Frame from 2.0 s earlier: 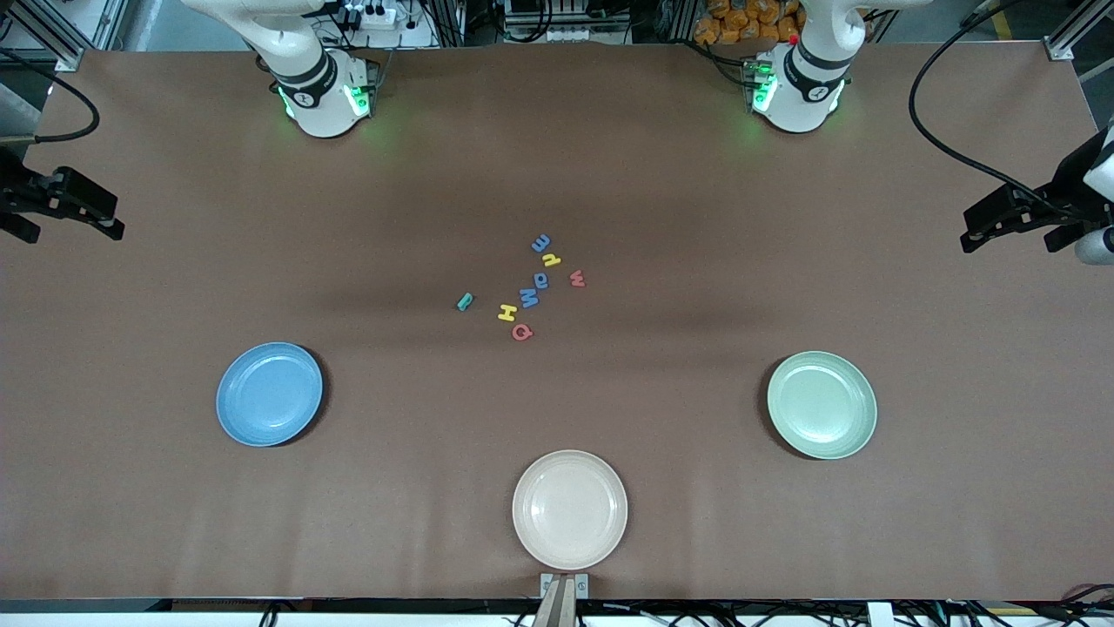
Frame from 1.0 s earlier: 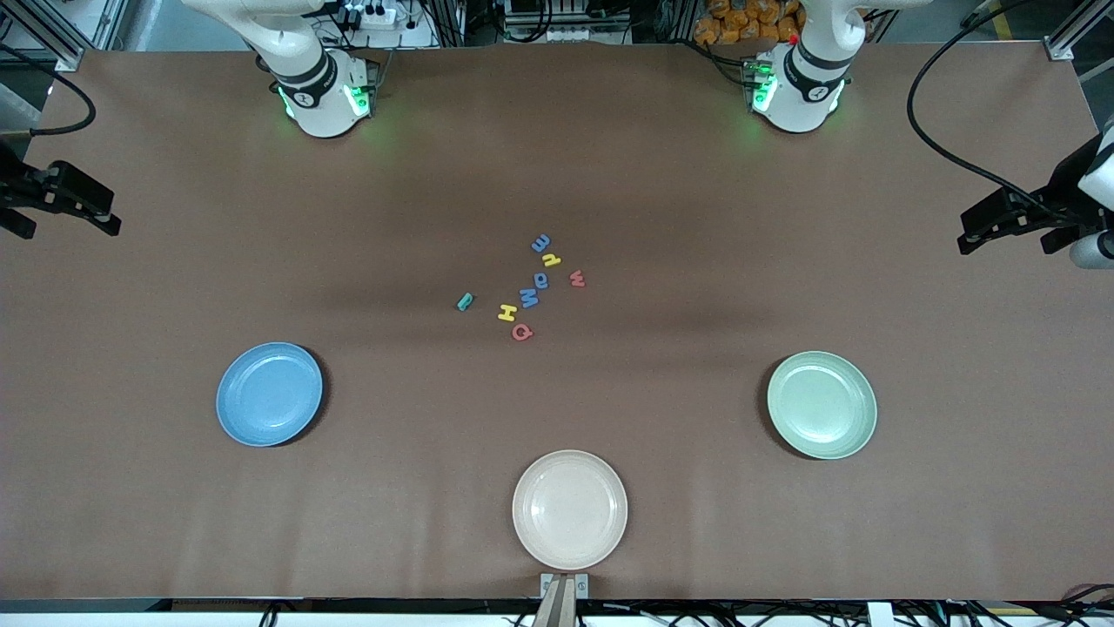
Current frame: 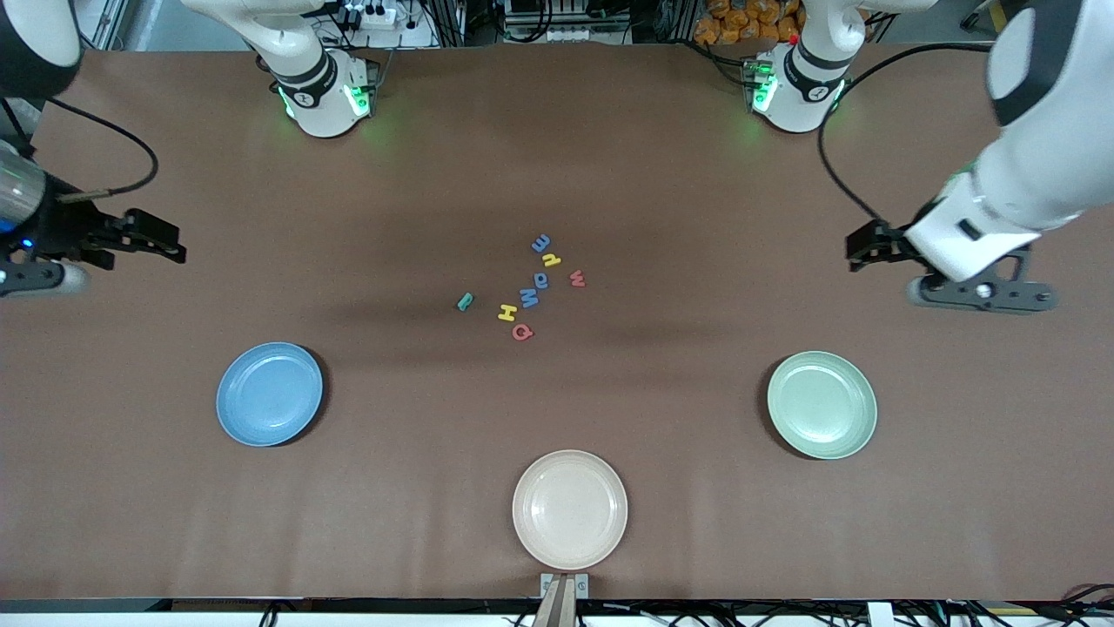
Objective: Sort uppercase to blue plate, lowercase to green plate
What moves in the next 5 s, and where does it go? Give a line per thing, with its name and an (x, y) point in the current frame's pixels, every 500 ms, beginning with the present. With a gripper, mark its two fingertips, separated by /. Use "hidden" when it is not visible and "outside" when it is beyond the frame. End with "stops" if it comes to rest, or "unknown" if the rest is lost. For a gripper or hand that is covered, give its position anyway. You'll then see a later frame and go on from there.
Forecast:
robot's left gripper: (856, 267)/(927, 273) (729, 279)/(794, 280) (623, 293)/(679, 288) (563, 294)/(611, 288) (559, 293)/(604, 288) (570, 282)/(614, 278) (565, 281)/(604, 277) (566, 282)/(601, 278) (563, 282)/(596, 279) (564, 284)/(589, 281) (569, 285)/(583, 282)
robot's right gripper: (116, 263)/(182, 256) (174, 280)/(235, 270) (227, 304)/(286, 295) (215, 317)/(271, 313) (196, 329)/(249, 330) (207, 333)/(258, 334) (209, 338)/(261, 338) (214, 342)/(265, 343) stops

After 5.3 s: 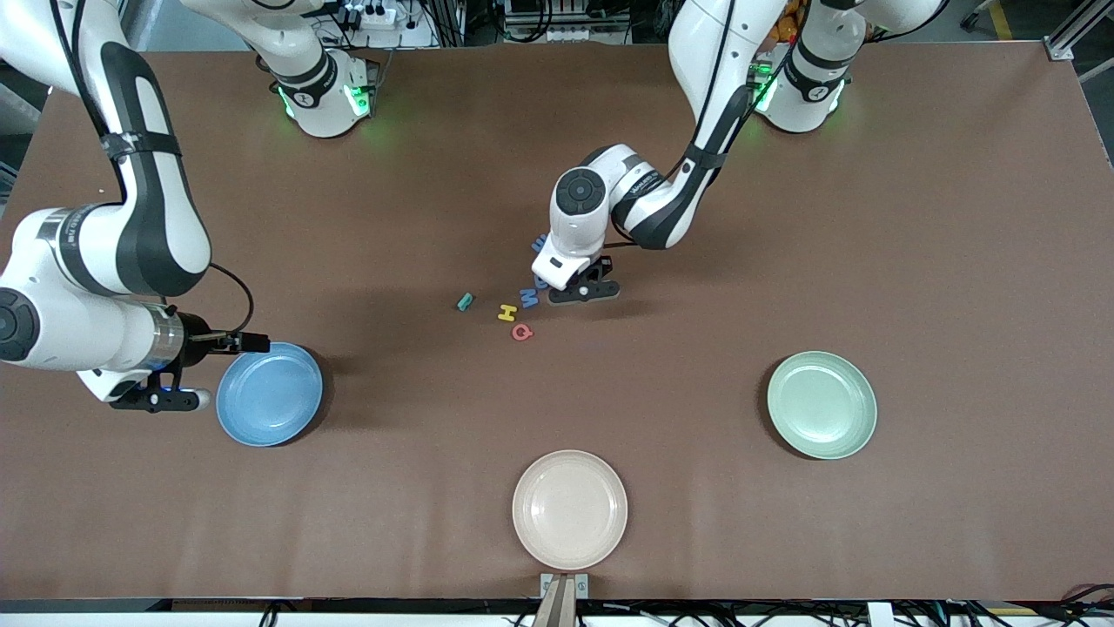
robot's left gripper: (568, 286)/(580, 284) (585, 308)/(599, 305) (737, 372)/(751, 369) (809, 403)/(822, 401) (799, 415)/(828, 410) (800, 418)/(850, 412) (775, 395)/(827, 394) (717, 370)/(768, 367) (661, 343)/(710, 337) (618, 319)/(667, 311) (599, 306)/(648, 299)
robot's right gripper: (216, 345)/(266, 345) (221, 346)/(272, 348) (258, 343)/(307, 351) (316, 333)/(363, 347) (376, 321)/(417, 341) (416, 310)/(453, 335) (435, 308)/(469, 333) (438, 304)/(472, 328) (446, 296)/(480, 319) (449, 296)/(479, 317) (468, 304)/(472, 307)

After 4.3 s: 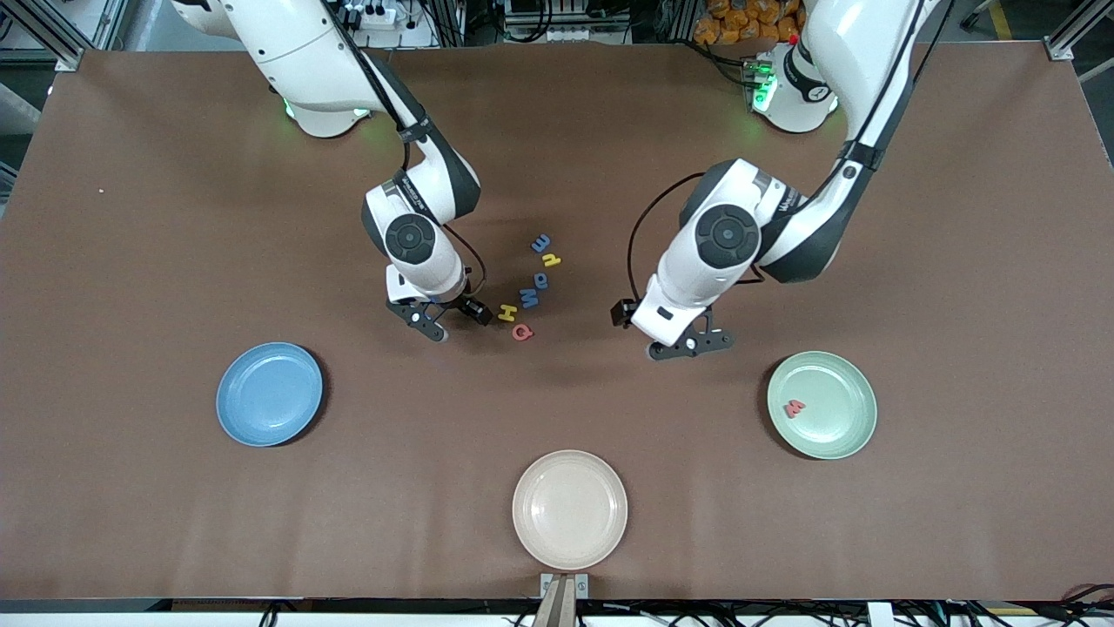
teal letter R: hidden hidden hidden hidden hidden hidden (270, 401) (260, 419) stops
robot's left gripper: (626, 324)/(675, 316) (603, 309)/(652, 301) (579, 299)/(626, 292) (542, 289)/(587, 281) (525, 285)/(570, 283) (515, 286)/(558, 286) (522, 279)/(561, 279) stops
robot's right gripper: (447, 295)/(480, 318) (463, 302)/(474, 310) (468, 304)/(472, 306) (432, 318)/(436, 321) (338, 352)/(342, 354) (255, 374)/(260, 375) (242, 391)/(258, 393) (224, 389)/(270, 392) stops

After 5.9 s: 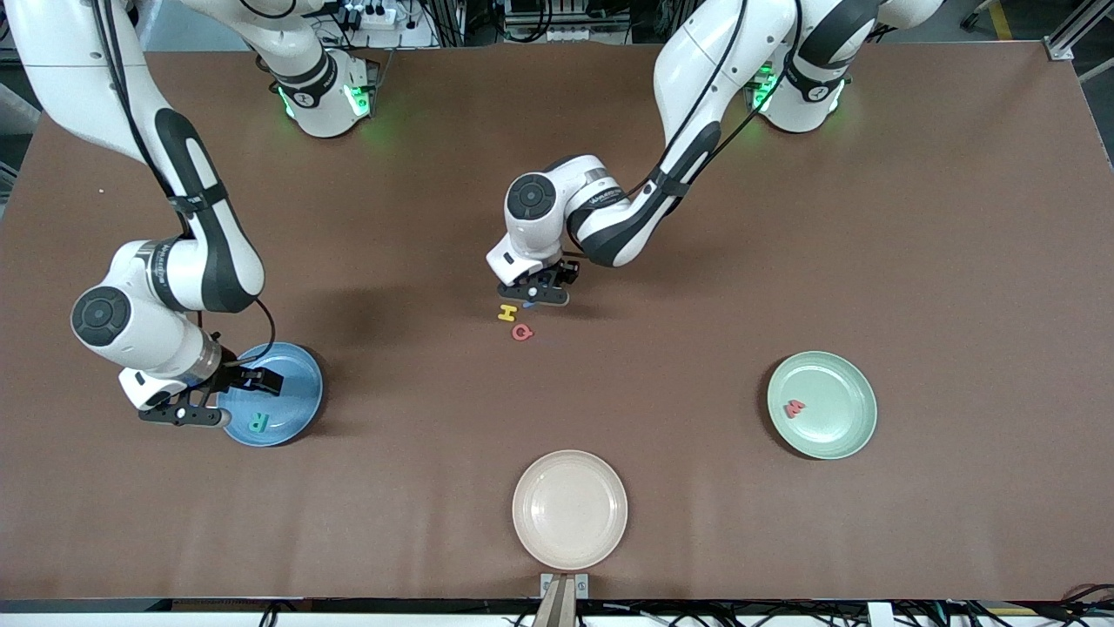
robot's left gripper: (529, 280)/(556, 283) (536, 282)/(551, 283) (538, 296)/(551, 297) (614, 340)/(629, 339) (748, 388)/(764, 389) (819, 414)/(834, 415) (820, 420)/(866, 425) (838, 423)/(897, 428) (799, 391)/(856, 393) (705, 331)/(757, 322) (669, 304)/(718, 291)
robot's right gripper: (229, 388)/(276, 391) (230, 388)/(277, 391) (233, 387)/(280, 391) (283, 374)/(329, 379) (348, 359)/(394, 362) (405, 338)/(452, 340) (492, 285)/(538, 284) (508, 286)/(551, 282) (507, 294)/(550, 288) (509, 304)/(550, 295) (504, 315)/(546, 305)

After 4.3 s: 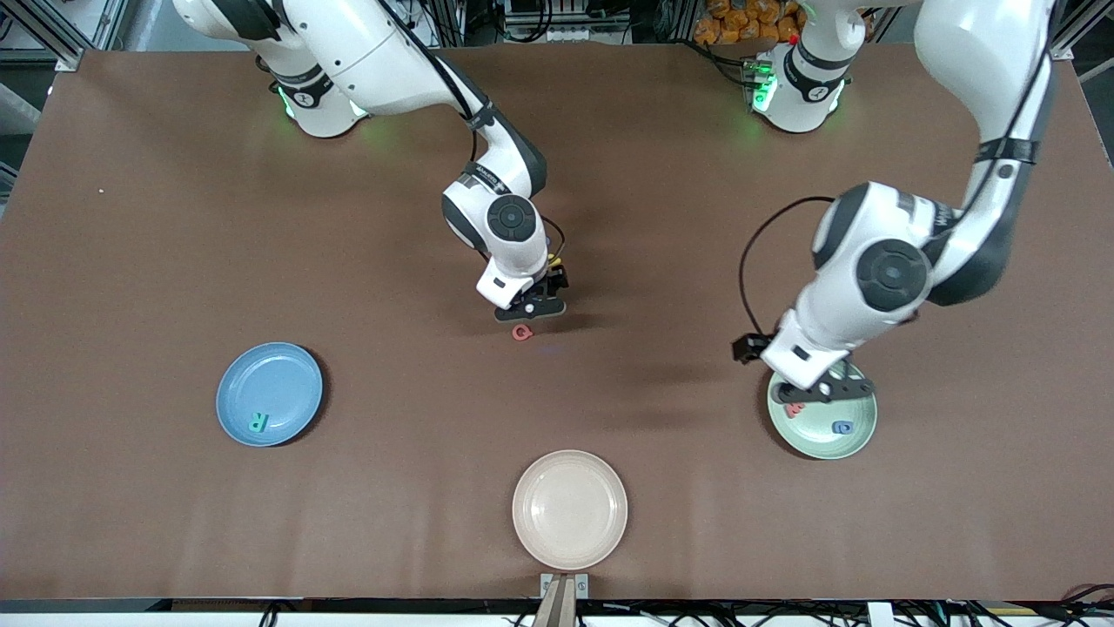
robot's left gripper: (746, 361)/(801, 357) (679, 311)/(729, 300) (662, 300)/(710, 286) (663, 300)/(711, 286) (665, 299)/(711, 286) (665, 296)/(702, 286) (639, 283)/(676, 272) (598, 268)/(633, 257) (569, 257)/(603, 247) (553, 255)/(587, 247) (544, 264)/(578, 257)
robot's right gripper: (509, 297)/(551, 291) (503, 313)/(545, 303) (507, 308)/(549, 298) (512, 301)/(554, 292) (520, 302)/(547, 296) (524, 303)/(540, 299) (505, 318)/(522, 315) (446, 348)/(464, 346) (353, 381)/(371, 377) (277, 395)/(295, 388) (258, 395)/(280, 387)

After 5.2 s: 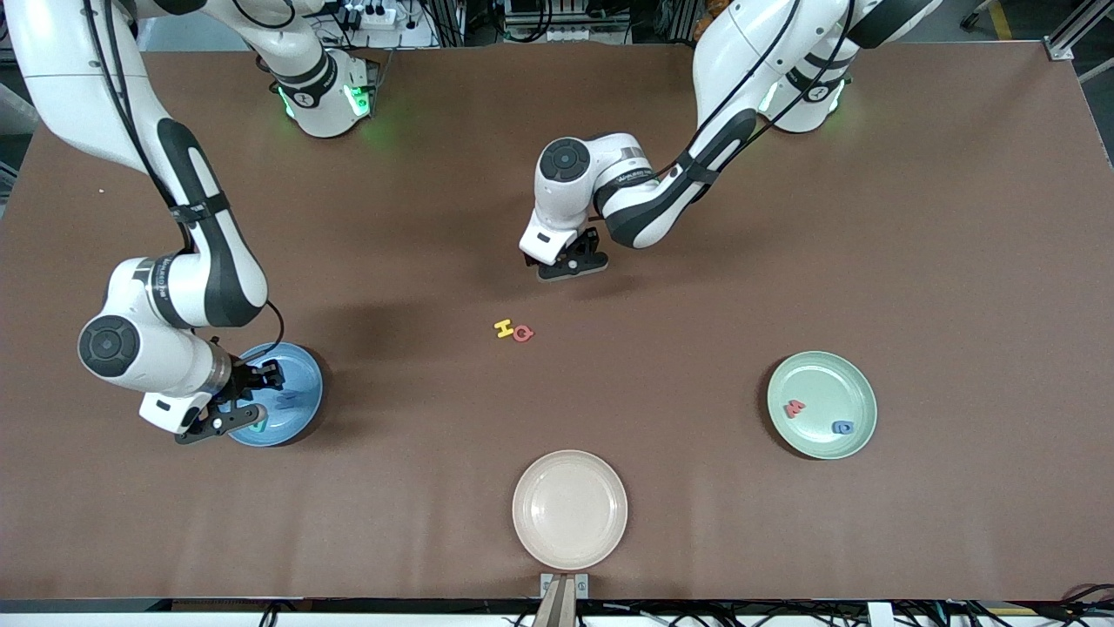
robot's left gripper: (541, 267)/(575, 259) (537, 267)/(569, 260) (537, 266)/(568, 258) (537, 264)/(567, 256) (537, 261)/(565, 254) (539, 261)/(565, 255) (542, 262)/(562, 257) (544, 264)/(560, 260) (563, 299)/(580, 293) (661, 363)/(680, 360) (778, 399)/(798, 398)
robot's right gripper: (253, 394)/(278, 386) (234, 401)/(282, 385) (229, 404)/(278, 387) (231, 402)/(279, 386) (231, 402)/(280, 385) (232, 401)/(280, 385) (232, 401)/(280, 385) (236, 402)/(284, 385) (255, 403)/(302, 385) (299, 406)/(345, 382) (374, 393)/(419, 366)

